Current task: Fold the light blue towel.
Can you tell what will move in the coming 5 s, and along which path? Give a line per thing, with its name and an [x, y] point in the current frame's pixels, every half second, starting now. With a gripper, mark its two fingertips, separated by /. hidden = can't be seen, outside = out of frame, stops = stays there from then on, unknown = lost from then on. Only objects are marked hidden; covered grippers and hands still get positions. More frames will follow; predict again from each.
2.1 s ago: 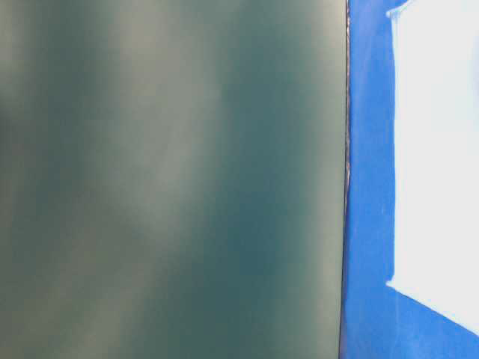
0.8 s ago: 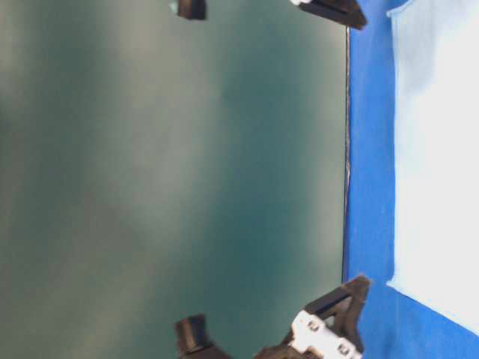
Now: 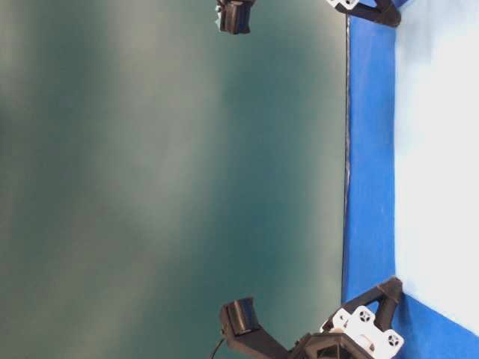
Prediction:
light blue towel: [440, 156] [431, 158] [435, 163] [450, 170] [462, 173] [468, 174] [469, 174] [469, 174] [469, 174] [470, 169] [469, 165]
left gripper: [394, 278]/[400, 283] [364, 276]/[370, 282] [383, 299]/[389, 304] [444, 339]/[450, 342] outside outside outside outside [427, 307]/[464, 325] [467, 318]/[476, 331] [476, 319]/[478, 326]
right gripper: [395, 25]/[399, 19] [371, 26]/[375, 20] outside outside outside outside outside outside outside outside outside

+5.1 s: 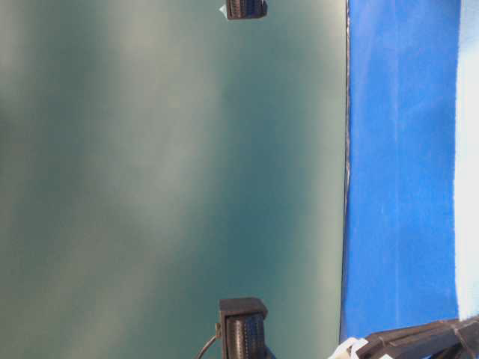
light blue towel: [469, 165] [393, 173] [332, 176] [338, 161] [347, 87] [352, 16] [333, 3] hidden [429, 60] [434, 93] [436, 100]
left gripper: [476, 319]/[478, 325] [343, 318]/[348, 324] [239, 310]/[247, 317] [254, 276]/[263, 284] [270, 133]/[281, 137] [283, 0]/[295, 0] outside outside [477, 87]/[478, 98] [478, 163]/[478, 175] [408, 206]/[420, 228]
right gripper: outside outside outside [234, 1]/[239, 0] [231, 39]/[235, 36] [228, 76]/[231, 71] outside outside [317, 120]/[322, 114] [329, 145]/[334, 139] [301, 113]/[306, 107]

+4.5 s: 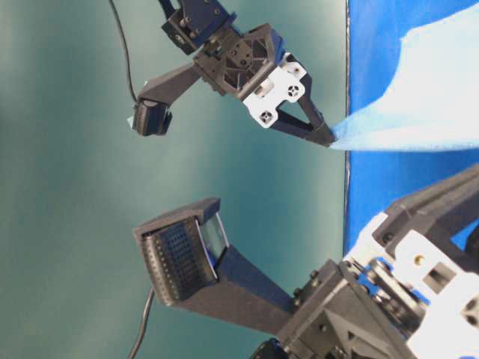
light blue towel: [434, 93] [436, 100] [437, 107] [437, 107] [437, 107] [437, 107] [437, 107] [438, 106] [435, 109] [427, 115] [431, 116]
left gripper: [478, 165]/[478, 176] [407, 207]/[419, 229] [335, 249]/[358, 281] [267, 318]/[278, 331] [250, 320]/[260, 326] [301, 254]/[308, 260] [383, 173]/[390, 178] [393, 172]/[399, 177] [393, 175]/[399, 180] [379, 184]/[385, 190] [398, 193]/[403, 200]
right gripper: [329, 145]/[334, 139] [301, 113]/[306, 107] [273, 80]/[278, 74] outside [257, 1]/[260, 0] [311, 24]/[315, 21] [400, 64]/[405, 57] [401, 63]/[406, 56] [391, 64]/[396, 58] [366, 68]/[371, 61] [376, 55]/[382, 48]

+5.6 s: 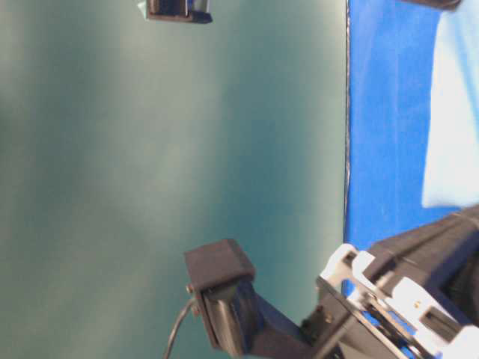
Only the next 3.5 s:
left gripper: [478, 206]/[478, 215] [478, 215]/[478, 225] [478, 216]/[478, 248] outside outside outside outside outside
right gripper: [453, 9]/[460, 3] outside [478, 34]/[478, 16] outside outside outside outside outside

